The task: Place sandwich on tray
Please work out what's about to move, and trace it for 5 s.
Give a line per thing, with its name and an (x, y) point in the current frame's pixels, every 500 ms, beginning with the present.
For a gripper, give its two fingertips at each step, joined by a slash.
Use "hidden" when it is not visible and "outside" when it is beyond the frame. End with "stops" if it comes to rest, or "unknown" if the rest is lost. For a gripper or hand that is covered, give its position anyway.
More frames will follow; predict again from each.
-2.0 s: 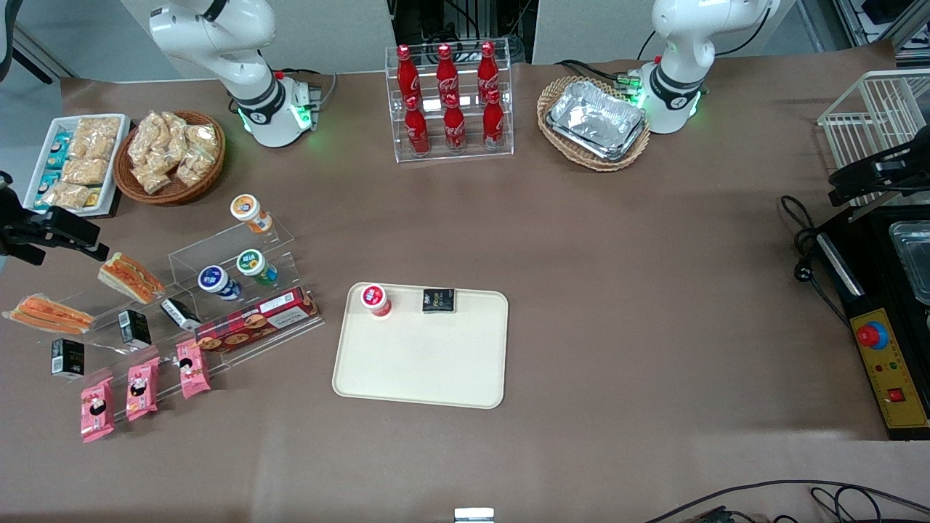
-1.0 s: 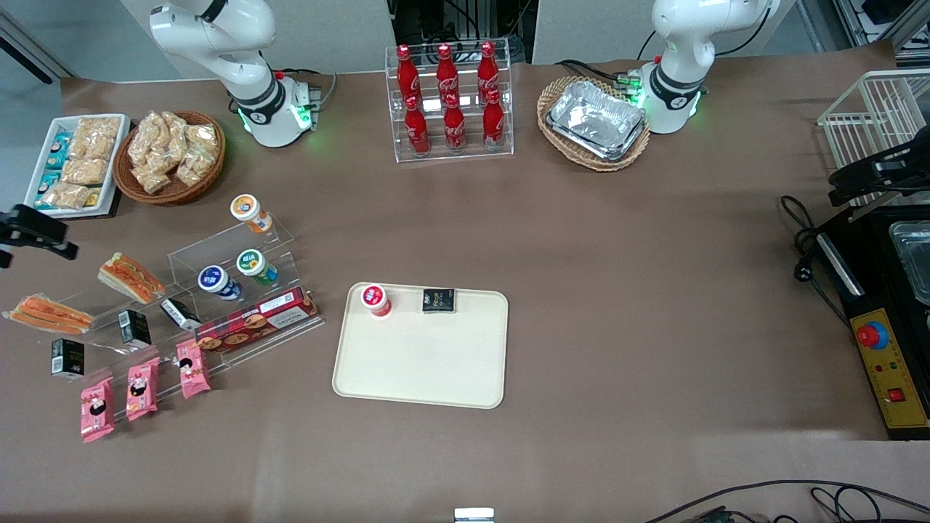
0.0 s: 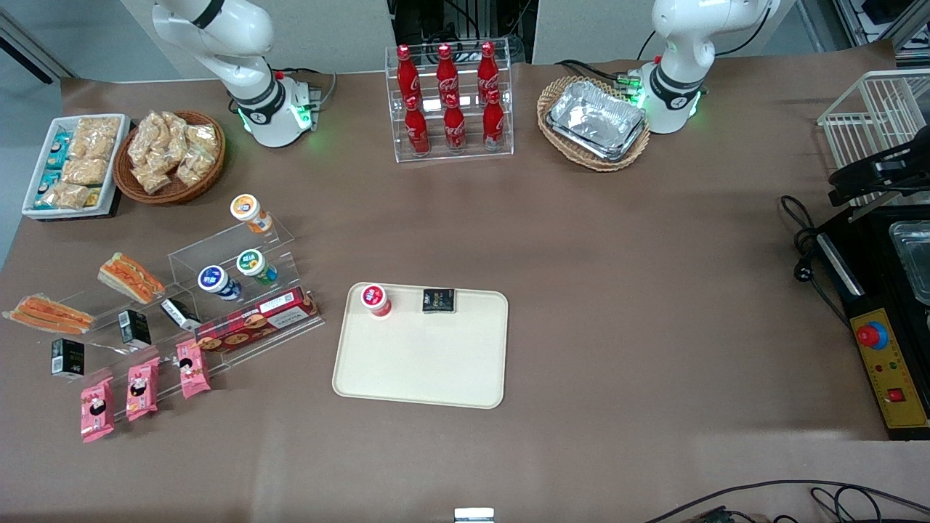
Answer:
wrapped triangular sandwich: (49, 314) (49, 314) (49, 314) (49, 314) (49, 314) (49, 314) (49, 314) (42, 320) (45, 329) (48, 339) (100, 347)
left gripper: outside outside outside (18, 288)/(0, 317) (34, 287)/(3, 330) (41, 290)/(8, 335) (47, 297)/(12, 341) (55, 308)/(29, 340) (56, 319)/(33, 347) (57, 329)/(37, 355) (107, 337)/(90, 360)

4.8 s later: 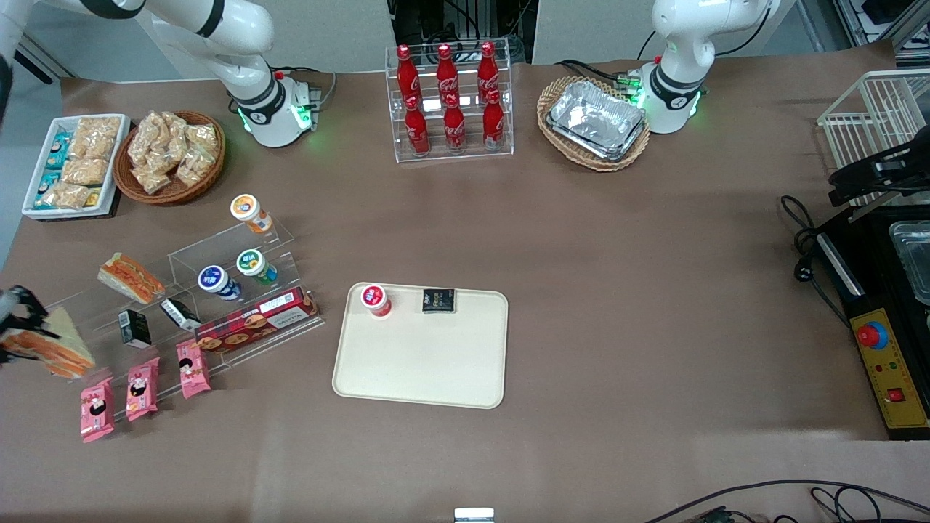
wrapped triangular sandwich: (49, 344) (172, 350) (278, 363) (362, 364) (410, 370) (413, 374) stops
left gripper: (58, 336)/(39, 359) (175, 338)/(161, 362) (281, 354)/(268, 373) (368, 356)/(359, 374) (415, 363)/(410, 380) (418, 369)/(415, 386) (422, 367)/(417, 393) (426, 364)/(418, 400) (427, 359)/(412, 400) (408, 355)/(384, 400) (364, 322)/(328, 371)

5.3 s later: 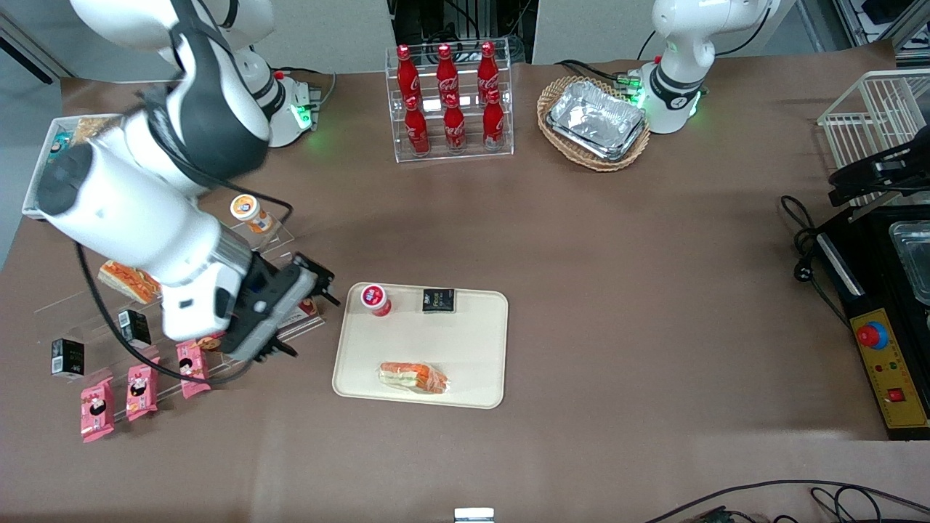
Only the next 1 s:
left gripper: (337, 302)/(295, 354) (251, 238)/(248, 260) (126, 202)/(130, 221)

